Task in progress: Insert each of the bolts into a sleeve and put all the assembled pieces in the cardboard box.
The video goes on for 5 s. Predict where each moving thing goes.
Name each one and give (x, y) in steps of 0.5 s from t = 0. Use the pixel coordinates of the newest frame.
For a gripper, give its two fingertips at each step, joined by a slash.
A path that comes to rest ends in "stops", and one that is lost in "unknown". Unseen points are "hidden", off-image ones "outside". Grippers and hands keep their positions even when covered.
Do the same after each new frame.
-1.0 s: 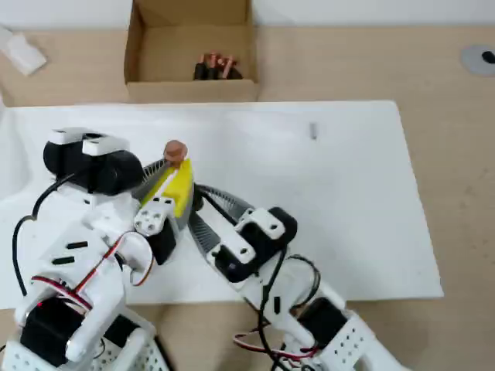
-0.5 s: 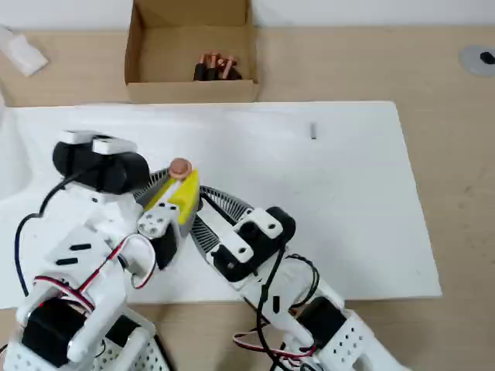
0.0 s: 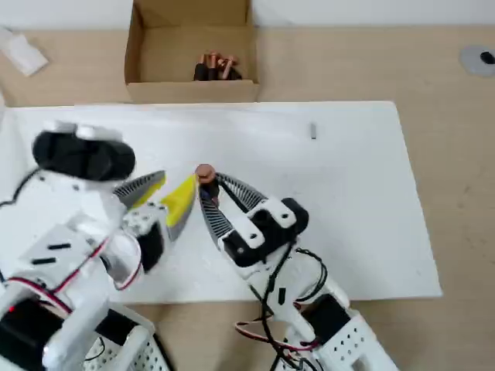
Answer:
copper bolt: (208, 182) (227, 151) (209, 70) hidden hidden hidden (172, 65) (179, 67) (193, 68) stops
black sleeve: (210, 188) (227, 157) hidden hidden hidden hidden (171, 67) (178, 69) (193, 72) stops
left gripper: (164, 172)/(194, 174) (116, 144)/(122, 143) (112, 147)/(118, 148) (105, 147)/(111, 147) (109, 155)/(114, 155) (110, 155)/(116, 155) (109, 157)/(115, 157) (106, 166)/(112, 166) (101, 181)/(108, 181) (99, 191)/(106, 191) (100, 194)/(106, 194)
right gripper: (200, 189)/(217, 174) (217, 158)/(236, 145) (198, 75)/(218, 66) (200, 43)/(219, 38) (201, 55)/(221, 50) (201, 57)/(230, 47) (207, 51)/(248, 34) (218, 65)/(254, 53) (249, 74)/(269, 67) (287, 112)/(298, 109) (307, 165)/(314, 163)

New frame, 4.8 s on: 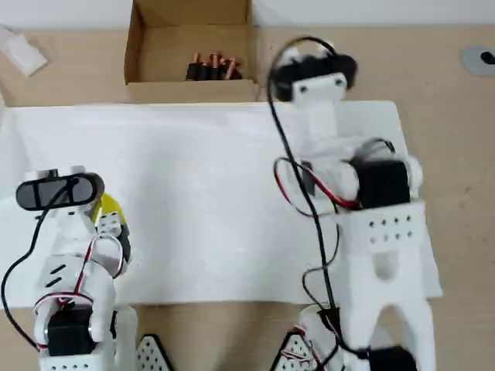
left gripper: (99, 193)/(105, 193) (101, 196)/(108, 196) (106, 204)/(111, 204) (111, 215)/(117, 215) (114, 223)/(120, 223) stops
right gripper: (306, 147)/(313, 145) (309, 192)/(316, 190) (297, 206)/(304, 205) (305, 213)/(312, 212) stops

